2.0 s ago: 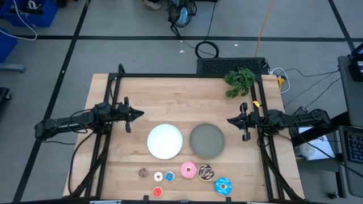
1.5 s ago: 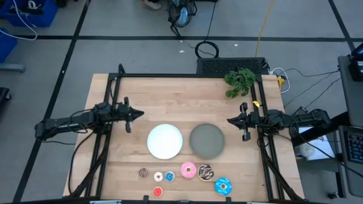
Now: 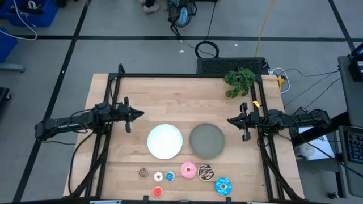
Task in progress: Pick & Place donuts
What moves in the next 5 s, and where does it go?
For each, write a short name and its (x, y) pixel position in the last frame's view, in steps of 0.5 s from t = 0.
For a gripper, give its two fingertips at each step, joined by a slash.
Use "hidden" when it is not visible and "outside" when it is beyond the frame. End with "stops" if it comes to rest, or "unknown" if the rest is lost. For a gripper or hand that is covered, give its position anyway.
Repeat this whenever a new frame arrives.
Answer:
robot's left gripper: (145, 113)/(145, 113) (145, 112)/(145, 113) (143, 108)/(143, 109) (139, 108)/(139, 109) (148, 118)/(148, 119) (149, 160)/(149, 160) (147, 172)/(147, 173) (145, 165)/(145, 173) (144, 161)/(144, 172) stops

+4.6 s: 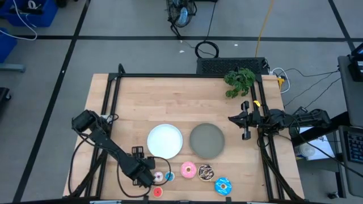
robot's left gripper: (140, 159)/(140, 170) (142, 161)/(142, 171) (143, 162)/(144, 173) (142, 161)/(143, 172) (143, 164)/(144, 174) (144, 167)/(144, 170) (142, 160)/(142, 161) (140, 141)/(140, 141) (153, 134)/(153, 134) (167, 132)/(167, 132) (168, 133)/(168, 134)

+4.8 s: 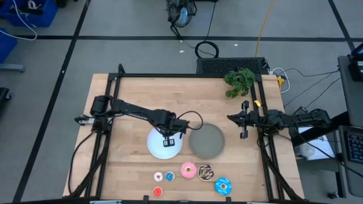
robot's left gripper: (169, 131)/(169, 131) (169, 134)/(169, 134) (168, 132)/(169, 137) (168, 129)/(169, 139) (168, 138)/(168, 140) (168, 131)/(169, 143) (168, 129)/(169, 140) (166, 131)/(166, 141) (168, 126)/(170, 138) (167, 131)/(169, 142) (168, 130)/(170, 141)
robot's right gripper: (227, 118)/(227, 118) (226, 118)/(226, 118) (226, 118)/(226, 118) (226, 119)/(226, 119) (225, 119)/(225, 119) (224, 119)/(224, 119) (223, 121)/(223, 121) (205, 139)/(205, 139) (190, 138)/(190, 138) (179, 144)/(179, 144) (174, 143)/(174, 143)

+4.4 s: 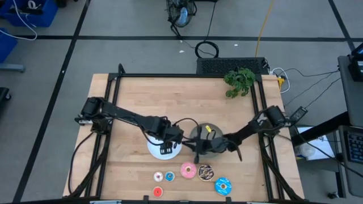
robot's left gripper: (168, 131)/(169, 142) (167, 130)/(169, 141) (170, 130)/(172, 141) (170, 131)/(172, 141) (167, 126)/(169, 137) (157, 127)/(159, 139) (164, 130)/(165, 142) (159, 156)/(160, 169) (153, 173)/(154, 181) (162, 176)/(161, 188) (159, 174)/(159, 183)
robot's right gripper: (180, 142)/(180, 142) (175, 143)/(175, 143) (172, 142)/(172, 142) (172, 142)/(172, 142) (180, 146)/(180, 146) (215, 127)/(215, 127) (220, 123)/(220, 123) (220, 121)/(220, 121) stops

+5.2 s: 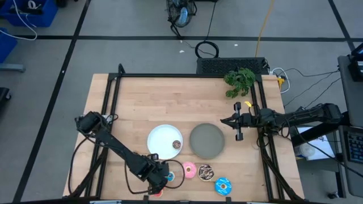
robot's left gripper: (160, 172)/(160, 181) (159, 170)/(159, 178) (159, 170)/(159, 177) (159, 170)/(159, 177) (159, 171)/(159, 178) (159, 175)/(159, 176) (158, 173)/(158, 173) (155, 147)/(155, 148) (163, 135)/(163, 135) (160, 136)/(161, 138) (163, 127)/(165, 139)

